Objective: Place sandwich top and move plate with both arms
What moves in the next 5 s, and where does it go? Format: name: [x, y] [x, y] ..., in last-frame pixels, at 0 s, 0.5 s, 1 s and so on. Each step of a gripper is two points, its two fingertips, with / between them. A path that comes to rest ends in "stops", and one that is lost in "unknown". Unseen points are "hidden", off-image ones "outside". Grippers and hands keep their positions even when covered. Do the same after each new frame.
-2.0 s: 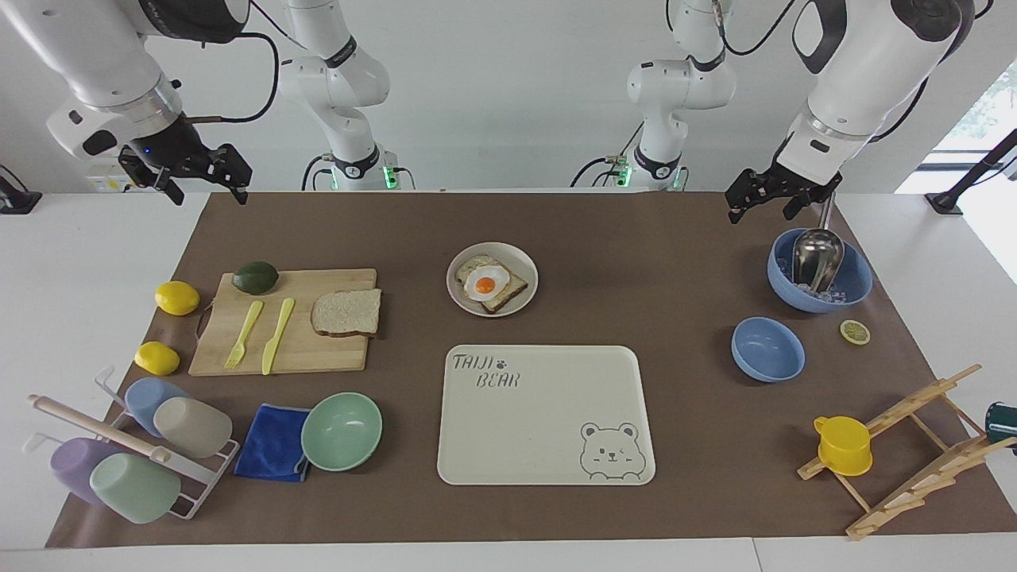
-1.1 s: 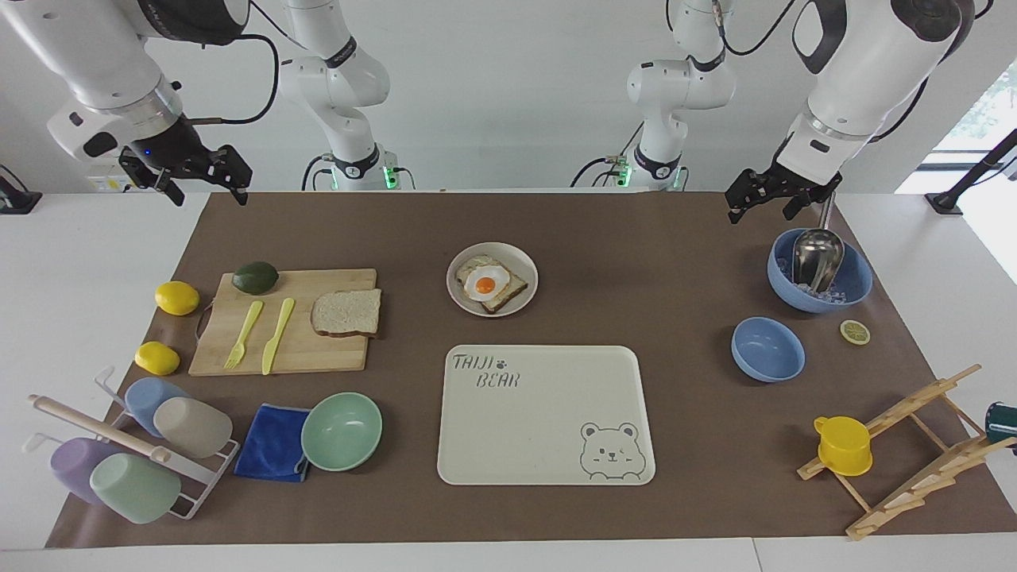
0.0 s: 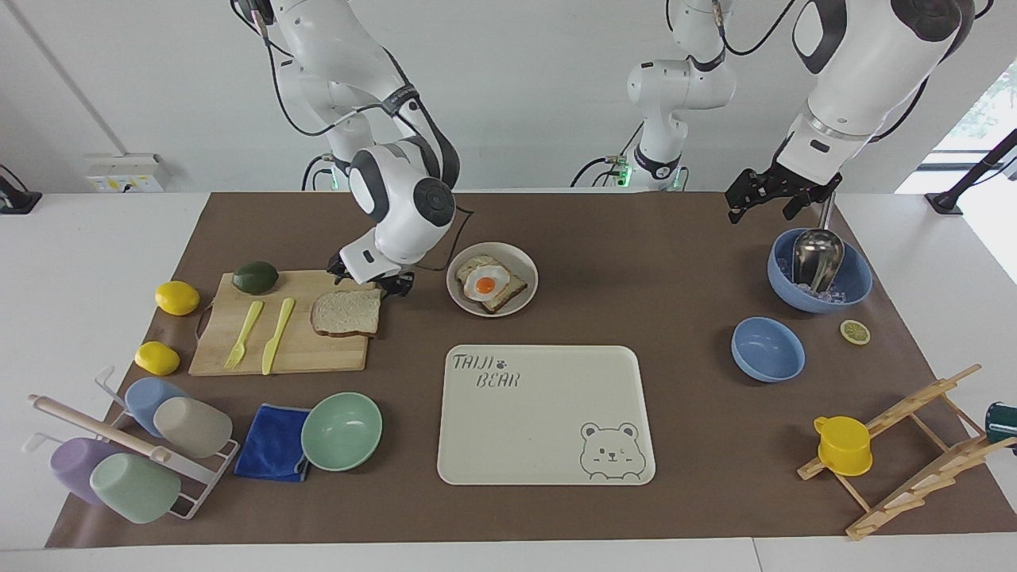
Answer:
plain bread slice: [346, 313] [346, 313] [346, 313] [340, 314] [367, 312] [434, 281] [464, 276] [470, 280] [475, 278] stops
robot's right gripper: [338, 282]/[381, 296] [356, 304]/[396, 316] [353, 305]/[389, 315] [358, 308]/[365, 310] [369, 300]/[373, 302] [441, 260]/[446, 262] [469, 261]/[473, 262] [477, 266]/[481, 266] [483, 264]/[487, 265] [489, 265]/[496, 266] [498, 261]/[528, 262]

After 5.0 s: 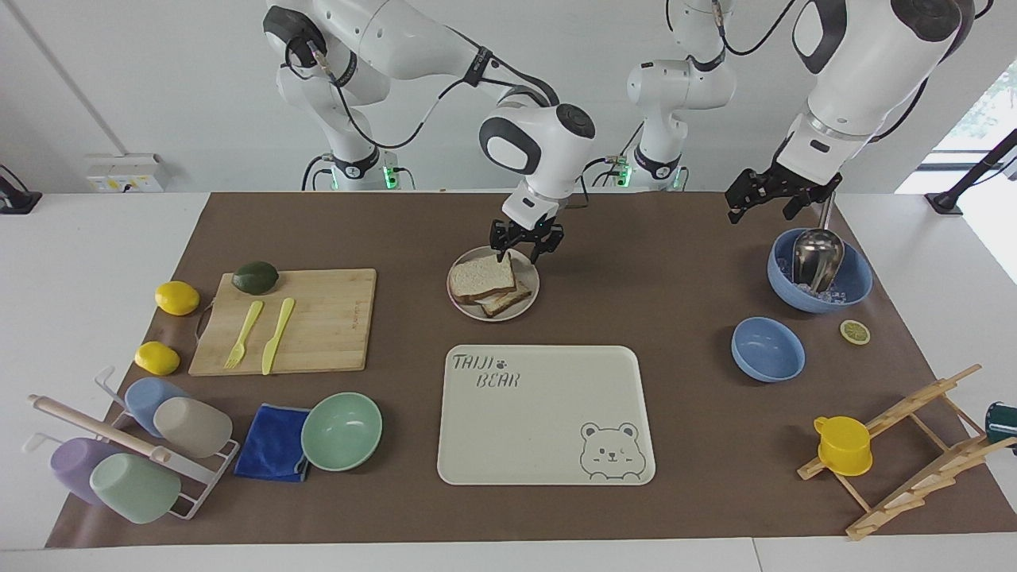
plain bread slice: [481, 276] [481, 276] [481, 276] [481, 276] [481, 276] [481, 276] [481, 276] [481, 276] [481, 273] [483, 274] [510, 293]
round white plate: [493, 283] [493, 283] [493, 283] [493, 283] [493, 283] [493, 283] [493, 283] [493, 283] [493, 281] [494, 282] [524, 300]
toast with fried egg: [494, 288] [494, 288] [494, 288] [494, 288] [494, 288] [494, 288] [494, 288] [494, 288] [493, 286] [494, 287] [526, 308]
robot's left gripper: [737, 219]/[787, 214] [735, 218]/[785, 214] [722, 219]/[772, 216] [642, 239]/[688, 241] [568, 259]/[609, 262] [539, 265]/[577, 268] [521, 270]/[555, 271] [521, 272]/[540, 272] [528, 273]/[531, 273] [529, 273]/[531, 273] [564, 282]/[566, 281]
robot's right gripper: [499, 260]/[530, 262] [421, 258]/[468, 262] [256, 225]/[310, 231] [185, 210]/[243, 217] [203, 212]/[259, 217] [201, 217]/[255, 222] [188, 208]/[244, 214] stops

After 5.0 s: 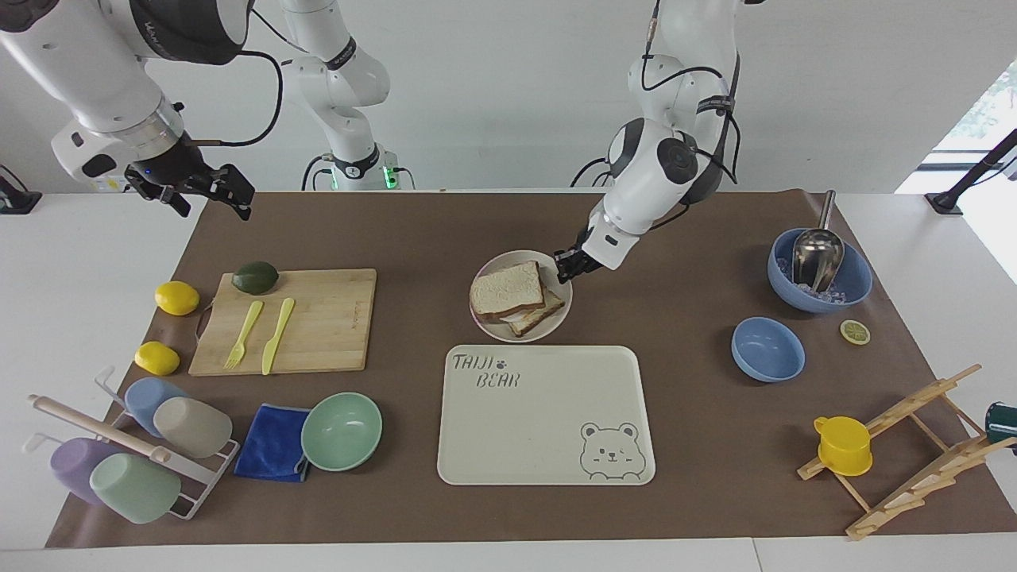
plain bread slice: [507, 289] [550, 343] [546, 391] stops
round white plate: [521, 296] [561, 347] [559, 394] [557, 401] stops
toast with fried egg: [523, 304] [564, 355] [561, 402] [559, 407] stops
robot's left gripper: [561, 280]/[563, 279] [603, 325]/[604, 324] [601, 372]/[602, 371] [598, 379]/[604, 377] [607, 383]/[643, 373] [690, 335]/[731, 324] [721, 267]/[767, 258] [728, 200]/[776, 196] [727, 220]/[775, 216] [736, 216]/[785, 213] [735, 216]/[785, 214]

